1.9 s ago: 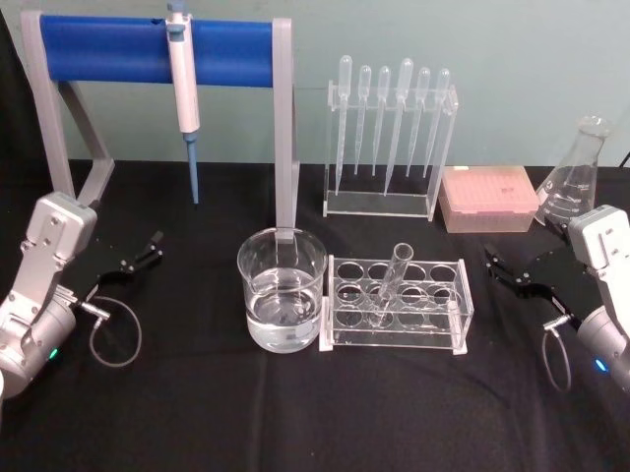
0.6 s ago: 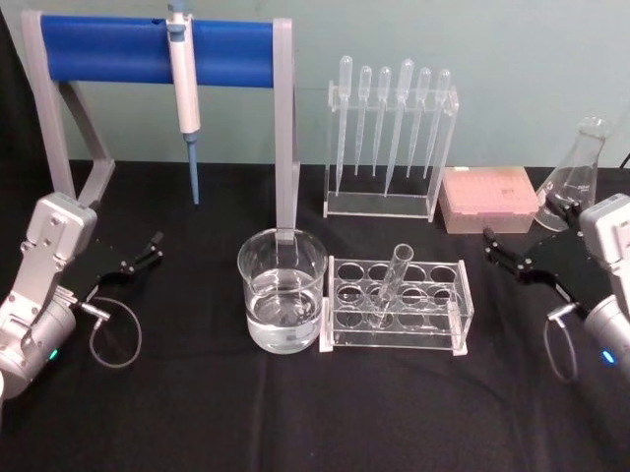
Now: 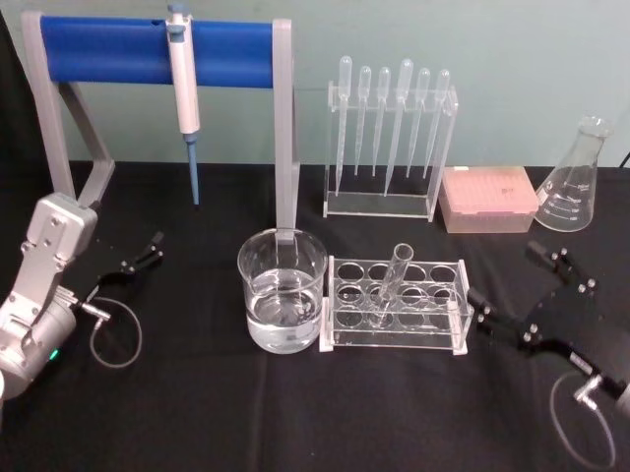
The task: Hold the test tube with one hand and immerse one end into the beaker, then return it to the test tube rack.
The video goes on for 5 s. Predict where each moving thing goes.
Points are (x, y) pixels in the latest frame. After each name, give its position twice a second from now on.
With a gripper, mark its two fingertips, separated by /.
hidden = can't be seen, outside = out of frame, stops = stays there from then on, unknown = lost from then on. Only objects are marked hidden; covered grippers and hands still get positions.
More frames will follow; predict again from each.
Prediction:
clear glass test tube: (391, 286) (391, 286) (391, 286) (391, 286) (391, 286) (391, 286) (392, 283) (392, 264) (397, 217) (408, 189) (408, 189)
robot's right gripper: (471, 299)/(527, 254) (413, 333)/(464, 284) (372, 300)/(422, 254) (357, 289)/(407, 247) (358, 286)/(404, 248) (370, 276)/(392, 257) (377, 272)/(389, 262) (374, 252)/(385, 241) (380, 200)/(390, 188) (390, 173)/(401, 161) (390, 173)/(400, 161)

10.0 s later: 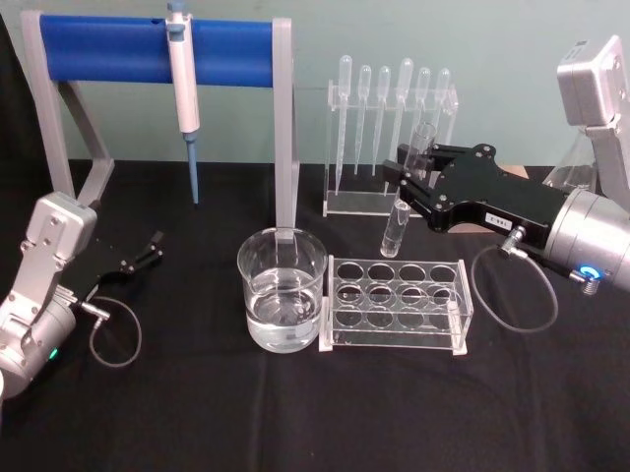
clear glass test tube: (408, 190) (408, 190) (408, 190) (391, 192) (349, 199) (307, 205) (288, 225) (286, 252) (289, 264) stops
robot's right gripper: (389, 174)/(400, 162) (389, 174)/(400, 162) (389, 174)/(400, 162) (389, 174)/(400, 162) (321, 127)/(332, 115) (268, 168)/(278, 157) (274, 211)/(283, 201) (267, 238)/(276, 227) (270, 250)/(279, 239) (272, 257)/(280, 246) (272, 257)/(281, 245)

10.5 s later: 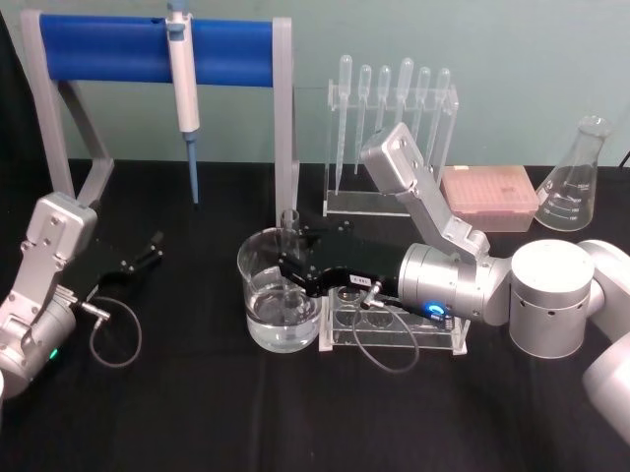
clear glass test tube: (290, 268) (290, 268) (290, 268) (289, 266) (285, 252) (286, 203) (329, 160) (353, 187) (377, 213) (401, 240) (399, 252)
robot's right gripper: (272, 256)/(280, 245) (272, 256)/(280, 245) (272, 256)/(280, 245) (272, 256)/(280, 245) (267, 241)/(275, 229) (265, 188)/(274, 175) (308, 146)/(318, 131) (382, 186)/(393, 172) (390, 210)/(400, 198) (383, 224)/(393, 212) (387, 232)/(396, 222)

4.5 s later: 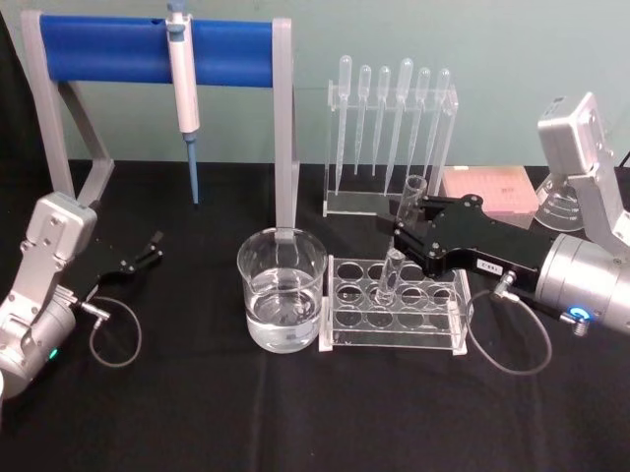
clear glass test tube: (401, 240) (399, 252) (398, 264) (395, 269) (392, 274) (388, 278) (384, 280) (380, 282) stops
robot's right gripper: (383, 224)/(393, 212) (387, 232)/(396, 222) (382, 248)/(392, 238) (378, 258)/(387, 247) (375, 262)/(384, 252) (372, 264)/(386, 248) (360, 256)/(393, 217) (384, 196)/(435, 151) (471, 202)/(530, 177) (495, 230)/(553, 214) (495, 230)/(553, 214)

